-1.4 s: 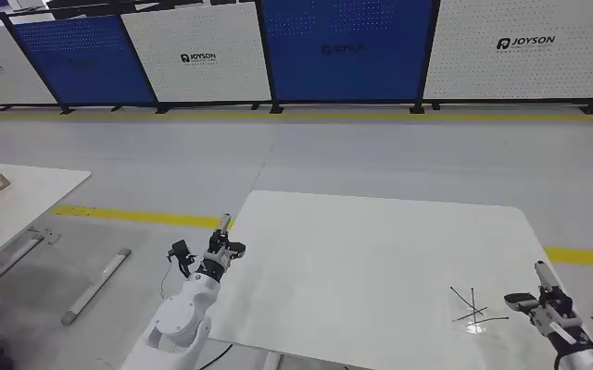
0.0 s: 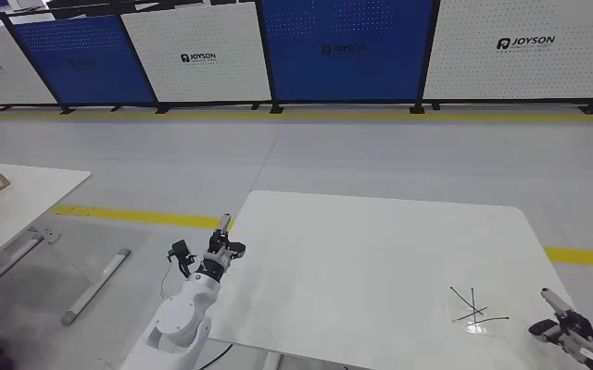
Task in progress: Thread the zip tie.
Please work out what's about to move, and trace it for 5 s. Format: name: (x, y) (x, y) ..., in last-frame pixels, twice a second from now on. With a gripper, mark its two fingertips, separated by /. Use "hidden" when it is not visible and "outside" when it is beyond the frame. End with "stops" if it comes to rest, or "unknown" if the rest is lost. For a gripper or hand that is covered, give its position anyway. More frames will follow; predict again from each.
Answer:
black zip tie: (489, 319) (489, 319) (489, 319) (489, 319) (489, 319) (489, 319) (489, 319) (492, 316) (500, 308) (489, 301) (458, 297)
robot's right gripper: (545, 290)/(533, 323) (530, 291)/(527, 324) (518, 291)/(518, 322) (518, 297)/(519, 329) (507, 303)/(511, 322) (504, 308)/(508, 322) (501, 307)/(505, 319) (505, 309)/(505, 309) (517, 301)/(517, 301) (508, 292)/(508, 292) (474, 288)/(474, 289)

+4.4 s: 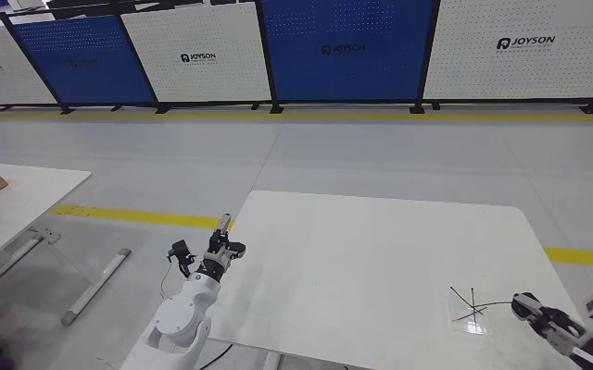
black zip tie: (497, 302) (458, 297) (458, 297) (458, 297) (453, 290) (440, 280) (423, 269) (427, 269) (426, 272) (423, 272) (398, 274)
robot's left gripper: (238, 243)/(227, 212) (238, 243)/(227, 212) (261, 246)/(260, 220) (276, 256)/(280, 231) (276, 256)/(280, 231) (276, 256)/(280, 231) (276, 255)/(280, 231) (276, 256)/(280, 231) (298, 262)/(306, 244) (317, 276)/(332, 259) (342, 291)/(353, 274)
robot's right gripper: (513, 295)/(513, 295) (474, 288)/(474, 289) (474, 288)/(474, 289) (474, 288)/(474, 289) (469, 278)/(468, 278) (465, 276)/(465, 276) (438, 263)/(438, 263) (441, 266)/(441, 266) (440, 266)/(440, 267) (440, 266)/(440, 267) (405, 267)/(405, 267)

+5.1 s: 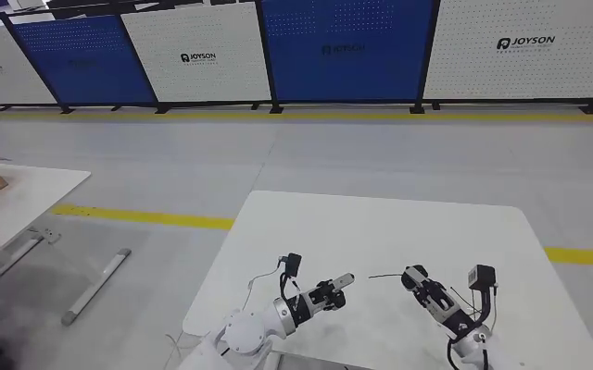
black zip tie: (393, 275) (391, 275) (385, 275) (384, 276) (380, 281) (379, 281) (380, 278) stops
robot's left gripper: (342, 291)/(353, 274) (350, 295)/(358, 276) (349, 286)/(354, 266) (354, 280)/(356, 247) (354, 280)/(357, 248) (355, 281)/(358, 249) (368, 283)/(365, 252) (374, 280)/(370, 249) (372, 284)/(375, 256) (373, 281)/(373, 251) (375, 274)/(374, 252)
robot's right gripper: (405, 267)/(405, 267) (402, 267)/(402, 267) (397, 268)/(397, 268) (397, 268)/(397, 268) (396, 268)/(396, 269) (392, 276)/(392, 276) (395, 269)/(395, 269) stops

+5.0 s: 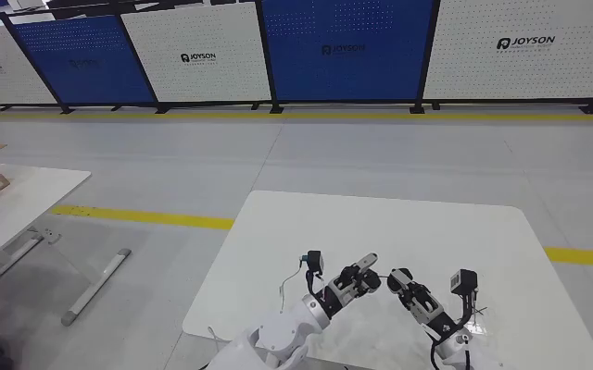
black zip tie: (378, 277) (378, 277) (378, 276) (378, 276) (378, 275) (374, 273) (363, 267) (363, 267) (365, 277) (359, 265) (343, 248)
robot's left gripper: (375, 274)/(374, 252) (377, 265)/(377, 265) (378, 270)/(379, 264) (378, 275)/(380, 266) (380, 271)/(380, 271) (379, 269)/(379, 269) (370, 262)/(370, 261) (370, 262)/(370, 261) (369, 272)/(369, 272) (365, 257)/(365, 256) (348, 242)/(348, 242)
robot's right gripper: (391, 269)/(391, 270) (391, 269)/(391, 270) (391, 269)/(391, 270) (391, 269)/(391, 270) (391, 269)/(391, 270) (392, 269)/(391, 270) (439, 260)/(414, 278) stops

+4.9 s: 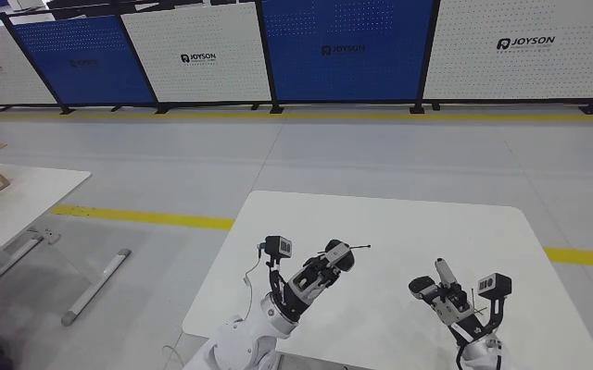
black zip tie: (344, 249) (339, 243) (346, 248) (355, 264) (357, 275) (357, 278) (357, 270) (361, 274) (365, 278) (365, 276) (369, 296)
robot's left gripper: (348, 242)/(348, 242) (341, 234)/(341, 234) (355, 246)/(355, 246) (360, 251)/(360, 251) (360, 280)/(361, 280) (364, 267)/(365, 267) (363, 263)/(363, 263) (369, 272)/(369, 272) (375, 290)/(375, 289) (372, 271)/(372, 271) (375, 291)/(375, 291)

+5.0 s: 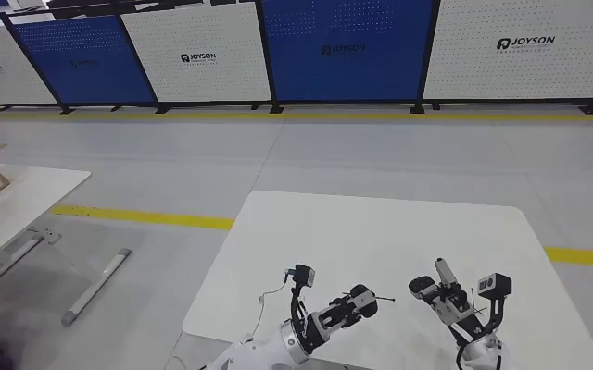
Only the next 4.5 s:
robot's right gripper: (439, 260)/(413, 279) (439, 260)/(413, 279) (453, 256)/(450, 282) (455, 253)/(459, 283) (456, 265)/(485, 288) (456, 264)/(485, 287) (456, 264)/(485, 287) (449, 280)/(492, 290) (450, 281)/(494, 291) (442, 299)/(492, 300)

